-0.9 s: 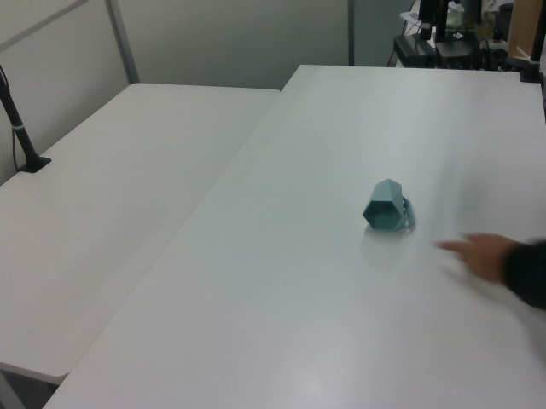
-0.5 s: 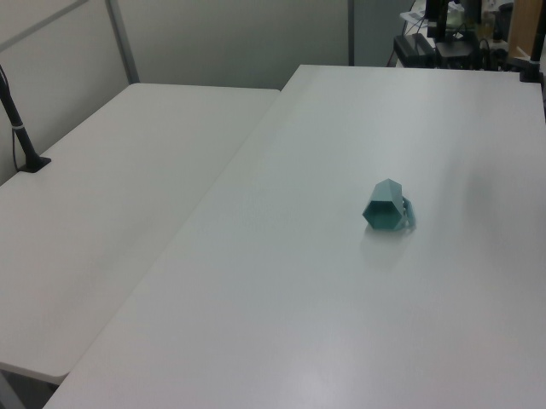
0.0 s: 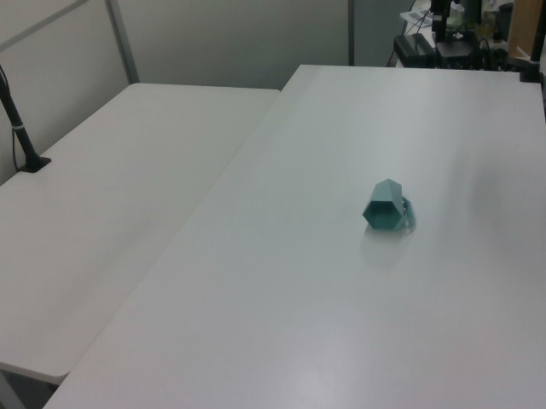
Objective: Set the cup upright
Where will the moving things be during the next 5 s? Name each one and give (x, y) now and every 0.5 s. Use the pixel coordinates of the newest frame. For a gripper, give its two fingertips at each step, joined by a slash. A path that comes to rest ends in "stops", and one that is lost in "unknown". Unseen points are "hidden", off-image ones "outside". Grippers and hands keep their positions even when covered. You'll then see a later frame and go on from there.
gripper: (445, 16)/(437, 29) (440, 22)/(431, 35) (430, 42)/(423, 66) (413, 85)/(409, 118) (402, 132)/(399, 172) (388, 161)/(383, 203) (381, 181)/(378, 222) (379, 184)/(377, 224) (383, 189)/(382, 226) (381, 193)/(380, 214) (381, 193)/(381, 200)

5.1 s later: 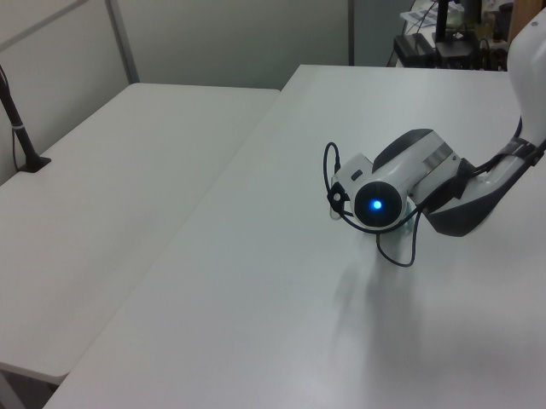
teal hexagonal cup: (388, 207) (384, 204) (374, 163) (380, 141) (387, 116) (370, 133) (367, 148) (371, 163) (374, 174) (377, 177) (377, 177)
gripper: (381, 193)/(381, 200) (379, 186)/(378, 191) (374, 150)/(373, 152) (380, 129)/(379, 131) (389, 96)/(388, 97) (372, 115)/(372, 116) (373, 132)/(372, 133) (377, 146)/(376, 147) (379, 160)/(378, 161) (384, 155)/(374, 165) (393, 134)/(377, 149)

